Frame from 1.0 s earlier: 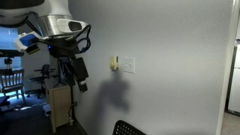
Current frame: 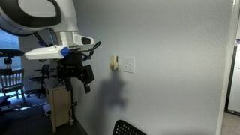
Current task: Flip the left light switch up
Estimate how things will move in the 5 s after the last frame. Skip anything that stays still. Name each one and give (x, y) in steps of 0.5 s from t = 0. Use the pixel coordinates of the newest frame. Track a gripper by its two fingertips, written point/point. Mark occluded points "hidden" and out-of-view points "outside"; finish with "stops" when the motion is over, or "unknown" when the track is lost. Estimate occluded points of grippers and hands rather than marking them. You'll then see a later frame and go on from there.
gripper: (88, 92)/(71, 90) (96, 91)/(78, 92) (97, 89)/(79, 92) (109, 81)/(94, 88) (115, 75)/(104, 82) (116, 73)/(107, 80) (121, 74)/(115, 82) (125, 69)/(120, 77) (125, 68)/(120, 77) (124, 65)/(119, 74) (123, 58)/(118, 67)

